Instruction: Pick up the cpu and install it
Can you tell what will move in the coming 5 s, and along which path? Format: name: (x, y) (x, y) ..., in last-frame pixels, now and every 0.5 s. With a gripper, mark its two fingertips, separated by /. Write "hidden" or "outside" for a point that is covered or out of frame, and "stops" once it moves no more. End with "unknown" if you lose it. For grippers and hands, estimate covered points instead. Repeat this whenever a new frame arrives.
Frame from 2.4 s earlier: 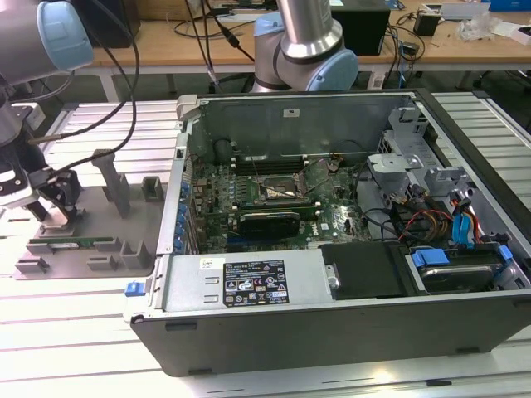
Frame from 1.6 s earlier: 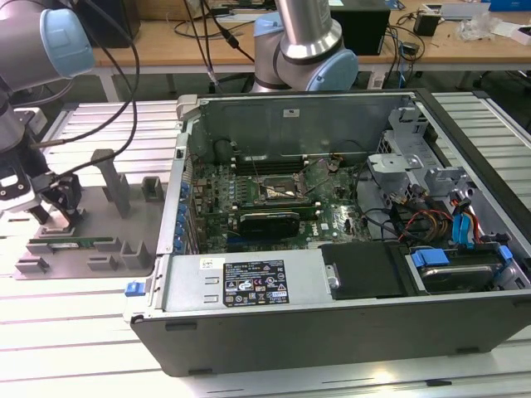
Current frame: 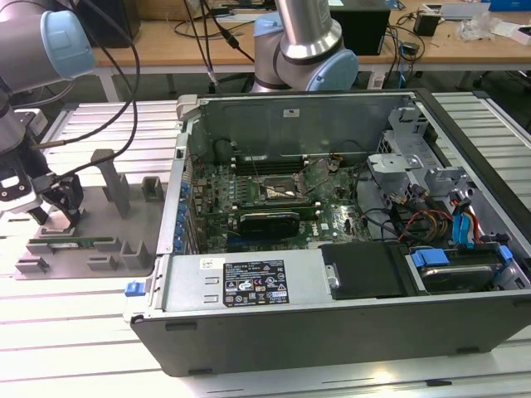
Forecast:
silver square CPU: (58, 221) (59, 222) (59, 222) (59, 222) (59, 222) (59, 222) (56, 219) (52, 215) (46, 208) (40, 200) (34, 191)
gripper: (74, 219)/(44, 219) (75, 219)/(45, 219) (76, 219)/(46, 219) (76, 220)/(46, 220) (76, 220)/(46, 221) (74, 220)/(48, 221) (73, 220)/(47, 220) (68, 212)/(42, 213) (63, 204)/(36, 204) (59, 197)/(31, 198) (54, 189)/(25, 190)

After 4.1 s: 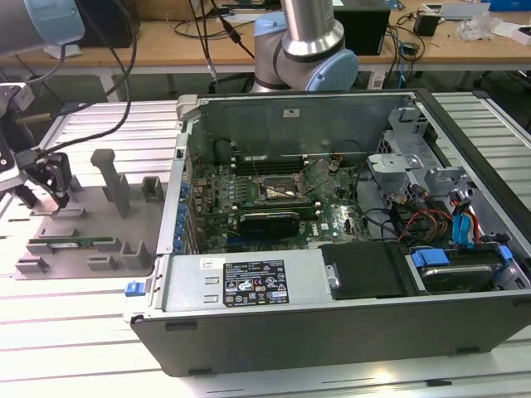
silver square CPU: (45, 206) (39, 198) (33, 189) (28, 181) (22, 173) (16, 163) (9, 152) (3, 140) (0, 129) hidden hidden
gripper: (62, 202)/(35, 203) (58, 196)/(30, 196) (52, 187)/(24, 188) (47, 179)/(18, 180) (41, 169)/(11, 170) (34, 159)/(3, 160) (28, 149)/outside (20, 137)/outside (11, 122)/outside (3, 110)/outside outside

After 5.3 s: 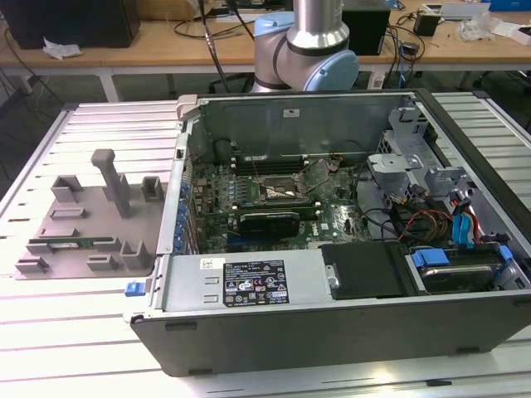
silver square CPU: hidden hidden hidden hidden hidden hidden hidden hidden (46, 29) (76, 32) (103, 33)
gripper: outside outside outside outside outside outside (6, 12)/outside (40, 20)/outside (74, 27)/(32, 27) (100, 30)/(59, 31) (128, 33)/(87, 33)

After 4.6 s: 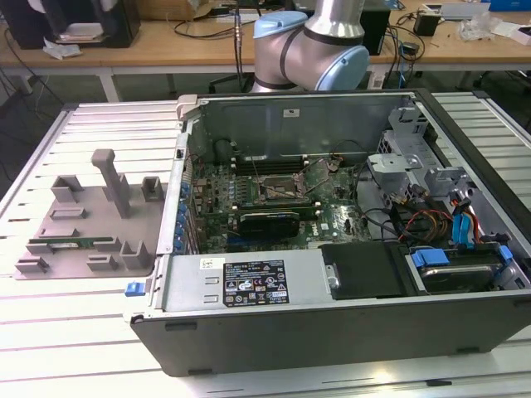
silver square CPU: (82, 32) (108, 34) (136, 34) (163, 35) (192, 37) (226, 39) (260, 41) (270, 42) (275, 43) (279, 46) (283, 49)
gripper: (106, 31)/(64, 31) (134, 33)/(94, 33) (161, 35)/(120, 35) (193, 38)/(153, 38) (218, 40)/(178, 40) (241, 42)/(203, 42) (277, 45)/(238, 45) (295, 46)/(257, 46) (295, 47)/(257, 46) (295, 50)/(258, 50) (304, 53)/(267, 53)

